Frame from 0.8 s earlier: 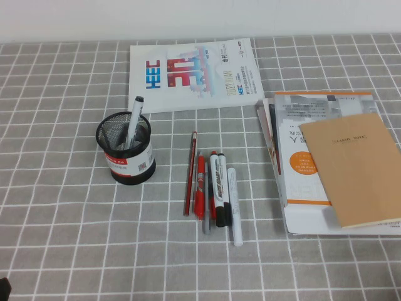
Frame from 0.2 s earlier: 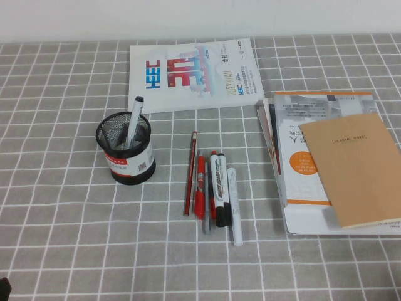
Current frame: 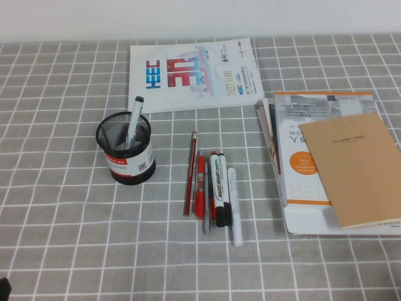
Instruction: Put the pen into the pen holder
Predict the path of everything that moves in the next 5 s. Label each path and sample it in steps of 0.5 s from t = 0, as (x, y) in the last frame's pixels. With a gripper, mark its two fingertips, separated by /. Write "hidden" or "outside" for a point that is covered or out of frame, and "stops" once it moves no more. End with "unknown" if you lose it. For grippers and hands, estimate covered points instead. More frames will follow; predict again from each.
robot's right gripper: outside outside outside outside outside outside (387, 195)/(387, 195) (310, 186)/(310, 186) (237, 182)/(238, 182) (235, 200)/(250, 196) (229, 206)/(242, 203)

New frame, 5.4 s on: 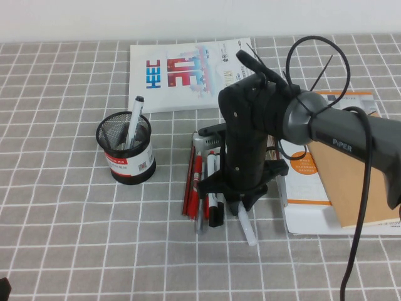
white pen: (241, 208) (230, 183) (171, 114) (118, 102) (118, 121) (134, 132) stops
robot's right gripper: (236, 211)/(244, 208) (222, 178)/(229, 177) (178, 104)/(185, 100) (98, 93)/(104, 89) (98, 98)/(109, 91) (156, 86)/(156, 85) (292, 164)/(292, 164) outside outside outside outside

